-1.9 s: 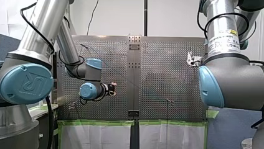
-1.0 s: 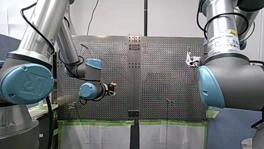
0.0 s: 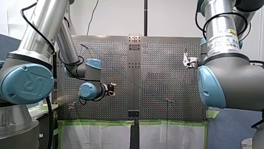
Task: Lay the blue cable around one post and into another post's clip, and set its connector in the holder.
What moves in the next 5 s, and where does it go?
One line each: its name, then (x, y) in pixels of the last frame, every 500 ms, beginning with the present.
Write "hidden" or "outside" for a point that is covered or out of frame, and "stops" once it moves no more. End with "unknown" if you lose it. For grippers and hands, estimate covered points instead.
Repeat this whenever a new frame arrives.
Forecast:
robot's left gripper: (113, 90) (113, 90) (113, 90) (113, 90) (112, 91) (112, 90) (111, 91) (111, 91) (110, 91) (110, 91) (107, 91)
robot's right gripper: (189, 64) (189, 65) (189, 66) (189, 67) (188, 67) (190, 68) (189, 68) (188, 66) (183, 68) (169, 72) (158, 74)

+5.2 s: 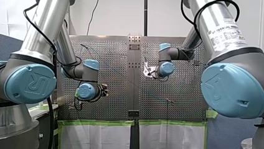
robot's right gripper: (154, 75) (142, 80) (143, 84) (151, 86) (143, 88) stops

